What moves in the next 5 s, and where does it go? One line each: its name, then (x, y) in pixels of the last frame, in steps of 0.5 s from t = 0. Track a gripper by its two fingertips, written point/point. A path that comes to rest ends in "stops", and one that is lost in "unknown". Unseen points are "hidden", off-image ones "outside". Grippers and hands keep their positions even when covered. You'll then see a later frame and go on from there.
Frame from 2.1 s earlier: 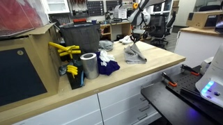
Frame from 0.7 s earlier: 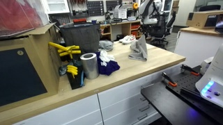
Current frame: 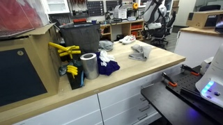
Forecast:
gripper: (149, 38)/(145, 38) (146, 39)/(138, 39) (139, 45)/(130, 44) (136, 50)/(128, 49) (136, 55)/(128, 54) (134, 57)/(131, 57) (132, 57)/(132, 57) (130, 55)/(129, 55) (126, 54)/(126, 53) (130, 55)/(126, 54) (142, 50)/(133, 50)

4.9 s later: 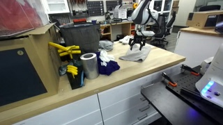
gripper: (140, 50)/(131, 50) (142, 53)/(135, 53) (139, 57)/(137, 58) (140, 58)/(140, 58) (140, 61)/(140, 61) (143, 62)/(141, 63) (147, 51)/(141, 52) (150, 45)/(142, 45) (152, 44)/(143, 44) (155, 44)/(147, 45) (155, 45)/(147, 45)

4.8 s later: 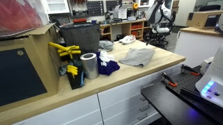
grey cloth towel: (138, 57) (138, 57) (138, 57) (138, 57) (138, 57) (138, 57) (138, 57) (138, 56) (140, 55) (142, 53) (141, 52)
gripper: (155, 44)/(147, 45) (157, 45)/(149, 46) (158, 47)/(150, 48) (154, 44)/(147, 46) (148, 47)/(142, 48) (148, 49)/(143, 50) (143, 50)/(138, 50) (141, 51)/(138, 52) (143, 49)/(142, 49) (145, 43)/(145, 43) (142, 43)/(142, 43)

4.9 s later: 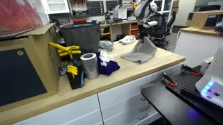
grey cloth towel: (142, 52) (140, 53) (138, 54) (137, 55) (137, 56) stops
gripper: (143, 43)/(143, 43) (138, 44)/(137, 44) (133, 47)/(133, 47) (132, 53)/(132, 53) (135, 55)/(131, 57) (138, 46)/(130, 49) (143, 43)/(134, 46) (146, 50)/(137, 52) (145, 55)/(140, 55) (140, 55)/(140, 55) (132, 59)/(132, 59)

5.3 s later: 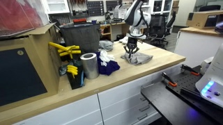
gripper: (130, 58)/(129, 58) (137, 55)/(137, 55) (139, 58)/(139, 58) (134, 62)/(134, 62) (135, 58)/(134, 58) (136, 55)/(136, 55) (136, 53)/(131, 53) (136, 55)/(131, 55) (132, 56)/(131, 56) (130, 53)/(129, 53) (121, 48)/(120, 48)

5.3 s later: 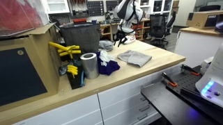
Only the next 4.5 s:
gripper: (118, 47)/(114, 45) (123, 44)/(115, 41) (133, 47)/(125, 44) (143, 48)/(136, 45) (152, 51)/(145, 49) (157, 54)/(150, 53) (158, 56)/(150, 55) (155, 57)/(148, 56) (151, 58)/(146, 57) (147, 58)/(146, 58)

